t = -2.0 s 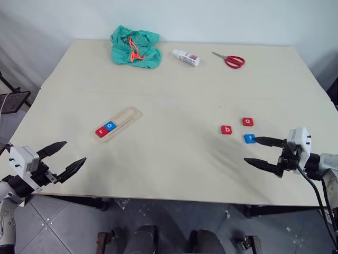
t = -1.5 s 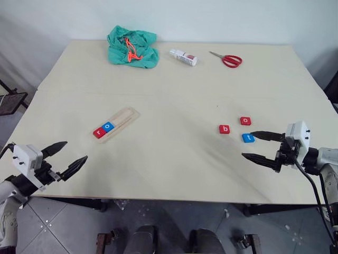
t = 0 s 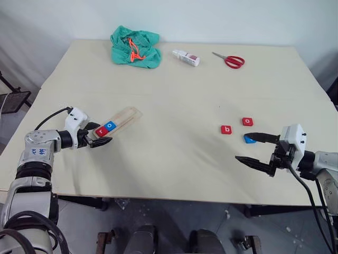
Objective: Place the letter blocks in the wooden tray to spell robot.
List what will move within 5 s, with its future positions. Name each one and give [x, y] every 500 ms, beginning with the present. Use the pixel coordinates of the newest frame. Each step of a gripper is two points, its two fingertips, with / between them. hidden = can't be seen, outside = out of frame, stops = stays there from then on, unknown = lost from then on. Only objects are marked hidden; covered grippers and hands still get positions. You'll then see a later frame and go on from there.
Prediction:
wooden tray: [118, 124] [131, 130] [175, 150] [199, 161] [203, 169] [202, 168] [202, 168] [202, 168] [202, 169] [199, 169] [197, 168]
red letter r block: [101, 132] [113, 137] [154, 152] [176, 159] [181, 165] [180, 164] [180, 164] [180, 164] [180, 164] [176, 165] [175, 165]
blue letter o block: [110, 126] [123, 132] [165, 150] [187, 159] [192, 165] [191, 165] [191, 165] [191, 165] [191, 165] [187, 165] [185, 165]
red letter o block: [248, 122] [250, 122] [249, 122] [251, 123] [251, 123] [250, 122] [249, 122] [249, 122] [249, 122] [244, 120] [241, 119]
left gripper: [100, 125]/[112, 138] [114, 130]/[123, 144] [158, 144]/[161, 162] [181, 151]/[182, 171] [186, 156]/[186, 179] [178, 147]/[180, 171] [172, 150]/[173, 175] [168, 152]/[169, 177] stops
right gripper: [244, 135]/[234, 157] [243, 131]/[235, 154] [246, 144]/[243, 169] [249, 146]/[244, 170] [249, 146]/[243, 170] [259, 144]/[249, 165] [264, 147]/[247, 160] [263, 144]/[243, 153] [242, 129]/[223, 134] [232, 129]/[214, 131] [228, 129]/[216, 129]

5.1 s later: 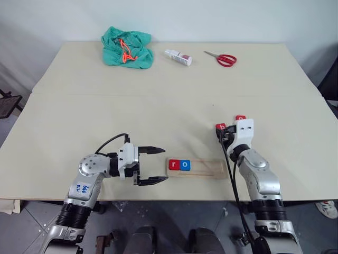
red letter b block: [221, 128] [233, 137] [246, 163] [247, 170] [247, 170] [248, 170] [247, 170] [239, 163] [223, 155] [204, 164] [202, 165]
red letter o block: [241, 119] [246, 121] [244, 120] [245, 121] [245, 121] [246, 121] stops
left gripper: [165, 151]/[168, 177] [166, 152]/[167, 178] [165, 150]/[165, 175] [163, 149]/[163, 174] [163, 148]/[163, 173] [162, 150]/[162, 176] [158, 151]/[160, 177] stops
right gripper: [227, 129]/[217, 129] [239, 136]/[228, 139] [253, 162]/[239, 163] [254, 167]/[235, 168] [251, 158]/[235, 173] [248, 154]/[246, 178] [246, 159]/[249, 181] [238, 155]/[240, 172] [226, 150]/[224, 162] [206, 158]/[205, 170] [205, 155]/[203, 171]

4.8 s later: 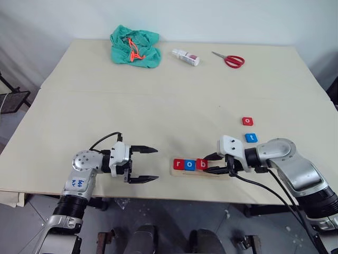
left gripper: [158, 151]/[159, 177] [159, 150]/[160, 176] [163, 147]/[164, 173] [163, 148]/[164, 174] [163, 148]/[163, 174] [163, 147]/[164, 173] [165, 147]/[165, 174] stops
right gripper: [204, 158]/[203, 170] [206, 149]/[204, 172] [269, 139]/[249, 149] [278, 142]/[255, 150] [274, 137]/[252, 144] [261, 118]/[241, 123] [255, 118]/[240, 121] stops

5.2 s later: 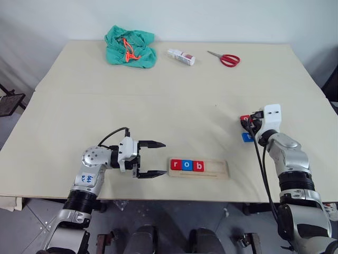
red letter o block: [246, 119] [246, 121] [247, 154] [246, 163] [246, 169] [245, 168] [248, 169] [249, 169] [243, 166] [221, 167] [215, 165]
left gripper: [166, 146]/[167, 171] [164, 149]/[164, 175] [162, 152]/[161, 178] [153, 149]/[153, 175] [148, 147]/[149, 173] [147, 146]/[147, 172] [143, 149]/[144, 176] [142, 148]/[143, 175] [142, 147]/[144, 174] stops
right gripper: [252, 119]/[241, 121] [252, 121]/[240, 123] [255, 155]/[241, 155] [256, 165]/[237, 162] [261, 167]/[238, 170] [265, 165]/[252, 184] [253, 154]/[247, 175] [250, 157]/[245, 176] [242, 161]/[239, 171] [220, 162]/[218, 173] [213, 160]/[212, 173]

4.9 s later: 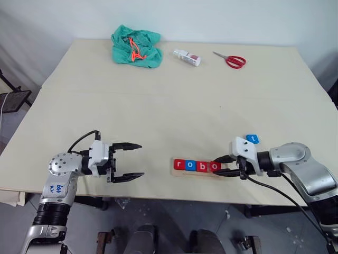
wooden tray: [202, 169] [201, 166] [200, 166] [200, 166] [200, 166] [199, 166] [200, 166] [202, 161] stops
red letter r block: [180, 164] [181, 168] [180, 168] [180, 168] [181, 168] [181, 169] [180, 168] [180, 153] stops
blue letter o block: [191, 165] [191, 166] [190, 166] [191, 166] [191, 166] [191, 166] [191, 165] [191, 156] stops
red letter b block: [202, 166] [202, 164] [201, 163] [201, 163] [202, 163] [201, 162] [201, 162] [201, 159] stops
red letter o block: [215, 166] [214, 161] [213, 161] stops
left gripper: [142, 147]/[145, 173] [142, 145]/[145, 171] [145, 144]/[147, 170] [144, 145]/[147, 171] [144, 145]/[147, 171] [144, 145]/[147, 171] [144, 144]/[148, 171] [145, 143]/[148, 169] [145, 142]/[149, 169] [146, 141]/[149, 168] [150, 141]/[151, 168]
right gripper: [213, 161]/[213, 173] [211, 155]/[210, 177] [225, 148]/[221, 167] [222, 155]/[219, 167] [219, 163]/[217, 166] [218, 157]/[218, 159] [220, 158]/[219, 160] [218, 164]/[218, 167] [217, 163]/[216, 165] [227, 153]/[227, 155] [266, 153]/[253, 158]

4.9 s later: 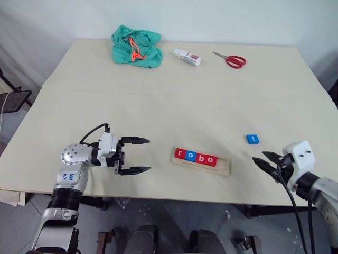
blue letter t block: [252, 139] [251, 139] [249, 138] [248, 138] [250, 141] [250, 158] [247, 165] [245, 166] [247, 167] [248, 166] [235, 154]
right gripper: [262, 152]/[252, 157] [281, 156]/[257, 161] [268, 138]/[246, 142] [259, 134]/[240, 137] [257, 139]/[242, 140] [257, 156]/[243, 156] [258, 161]/[236, 160] [264, 164]/[246, 176] [253, 154]/[243, 171] [249, 160]/[243, 171] [236, 149]/[231, 159]

